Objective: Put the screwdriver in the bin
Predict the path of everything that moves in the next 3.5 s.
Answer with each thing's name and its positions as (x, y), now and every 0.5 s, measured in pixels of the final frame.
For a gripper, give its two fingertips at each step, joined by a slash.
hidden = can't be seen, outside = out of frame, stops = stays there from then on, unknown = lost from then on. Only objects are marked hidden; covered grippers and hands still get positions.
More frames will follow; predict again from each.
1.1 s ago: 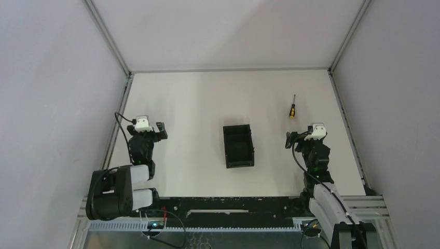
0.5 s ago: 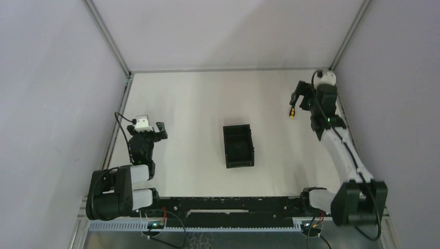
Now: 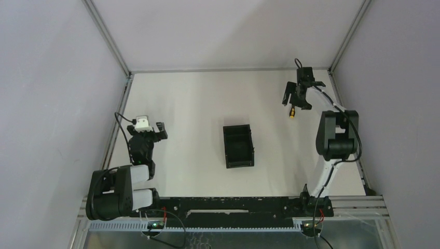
yellow and black screwdriver: (293, 108) (294, 108) (288, 104) (266, 117) (240, 142) (239, 147) (240, 149) (241, 150)
right gripper: (284, 105)/(302, 109) (288, 112)/(298, 114) (285, 112)/(290, 112) (266, 126)/(271, 125) (244, 152)/(249, 148) (243, 156)/(248, 153) (240, 157)/(249, 152) (249, 142)/(263, 141)

